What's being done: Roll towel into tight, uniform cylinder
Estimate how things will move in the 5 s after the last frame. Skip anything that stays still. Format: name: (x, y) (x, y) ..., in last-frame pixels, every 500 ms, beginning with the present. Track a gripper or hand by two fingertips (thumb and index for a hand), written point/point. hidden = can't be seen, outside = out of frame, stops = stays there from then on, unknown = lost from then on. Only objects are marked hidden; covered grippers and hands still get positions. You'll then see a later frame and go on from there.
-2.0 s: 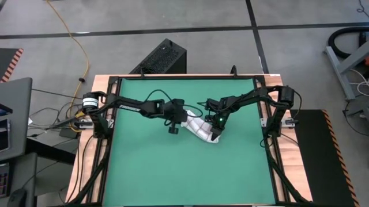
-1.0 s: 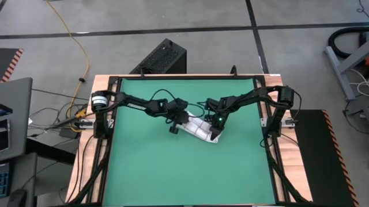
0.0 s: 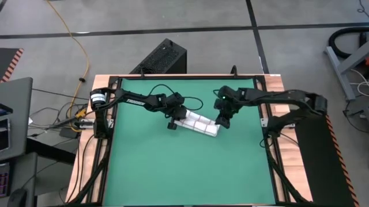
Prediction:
robot's left gripper: (181, 119)/(181, 119) (181, 119)/(181, 119) (181, 119)/(181, 119) (180, 120)/(180, 120) (180, 123)/(180, 123) (180, 128)/(180, 128) (174, 131)/(174, 131) (180, 127)/(180, 127) (188, 126)/(188, 126) (186, 121)/(186, 121) (181, 115)/(181, 115)
robot's right gripper: (215, 125)/(215, 122) (210, 135)/(208, 126) (212, 137)/(210, 128) (212, 133)/(212, 132) (213, 131)/(213, 131) (214, 125)/(214, 125) (212, 132)/(213, 131) stops

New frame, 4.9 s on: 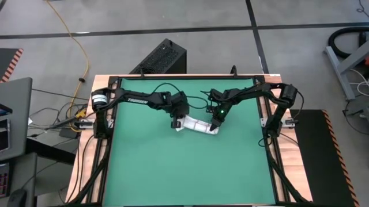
robot's left gripper: (182, 116)/(182, 116) (182, 129)/(182, 129) (181, 136)/(181, 136) (176, 120)/(176, 120) (177, 126)/(177, 126) (190, 120)/(190, 120) (192, 122)/(192, 122) (186, 126)/(186, 126) (182, 130)/(182, 130) stops
robot's right gripper: (214, 132)/(214, 132) (213, 132)/(214, 132) (214, 133)/(214, 132) (215, 133)/(215, 133) (215, 134)/(215, 134) (215, 134)/(215, 134) (215, 135)/(215, 135) (214, 134)/(215, 134) (213, 129)/(214, 127) (213, 115)/(214, 113) (208, 116)/(208, 115)

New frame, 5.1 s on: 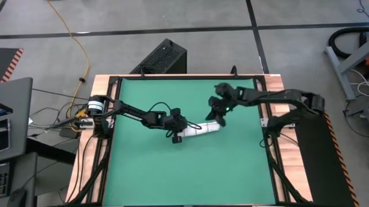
robot's left gripper: (182, 129)/(182, 129) (182, 129)/(182, 129) (182, 130)/(182, 130) (182, 127)/(182, 127) (189, 119)/(189, 119) (187, 128)/(187, 128) (179, 128)/(179, 128) (178, 129)/(178, 129) (179, 129)/(179, 129) (178, 129)/(178, 129) (175, 131)/(175, 131)
robot's right gripper: (206, 119)/(206, 118) (201, 129)/(201, 129) (206, 127)/(206, 127) (208, 125)/(208, 125) (208, 125)/(208, 125) (208, 125)/(208, 125) (208, 125)/(208, 125) (205, 120)/(205, 120) (198, 122)/(198, 121) (196, 130)/(196, 130) (196, 131)/(196, 131)

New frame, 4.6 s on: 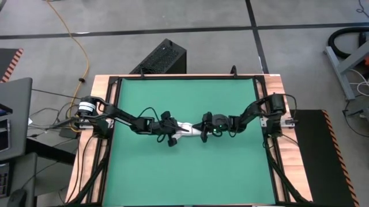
robot's left gripper: (178, 129)/(178, 129) (175, 132)/(175, 132) (174, 133)/(174, 133) (181, 126)/(181, 126) (179, 129)/(179, 129) (176, 130)/(176, 130) (177, 131)/(177, 131) (179, 126)/(179, 126) (172, 111)/(172, 111) (151, 106)/(151, 106) (150, 114)/(150, 114)
robot's right gripper: (196, 131)/(196, 131) (196, 131)/(196, 131) (196, 131)/(196, 130) (196, 131)/(196, 131) (196, 131)/(196, 131) (196, 131)/(196, 131) (195, 127)/(195, 125) (195, 119)/(196, 117) (206, 110)/(206, 108) (228, 106)/(228, 104) (231, 110)/(231, 108)

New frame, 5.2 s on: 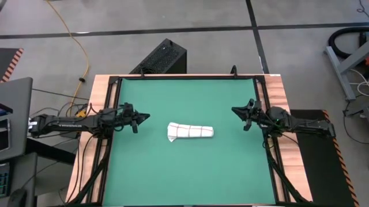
human hand: outside outside outside outside (3, 204)/(16, 200) (7, 199)/(21, 195) (9, 196)/(23, 194) stops

